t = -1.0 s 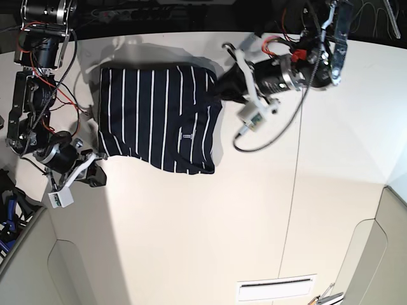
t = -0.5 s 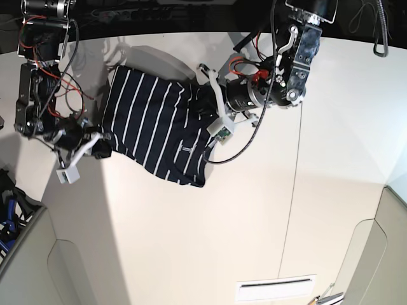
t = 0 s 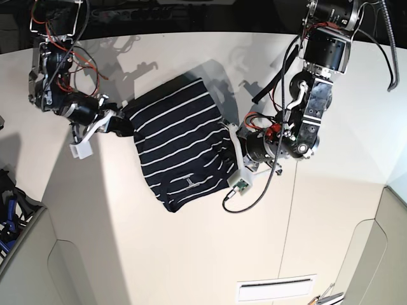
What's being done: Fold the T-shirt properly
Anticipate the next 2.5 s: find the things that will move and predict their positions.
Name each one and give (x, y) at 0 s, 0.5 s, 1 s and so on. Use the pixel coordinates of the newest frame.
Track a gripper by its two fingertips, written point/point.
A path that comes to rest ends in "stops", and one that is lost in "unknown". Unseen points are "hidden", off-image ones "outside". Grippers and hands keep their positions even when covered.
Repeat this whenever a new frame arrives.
navy striped T-shirt: (182, 144) (189, 143) (195, 142) stops
robot's left gripper: (221, 155)/(220, 154) (229, 165)/(227, 164) (261, 130)/(260, 128) (284, 30)/(283, 28) outside outside
robot's right gripper: (135, 135)/(135, 135) (156, 132)/(156, 132) (116, 108)/(116, 108) (111, 25)/(110, 25) outside outside

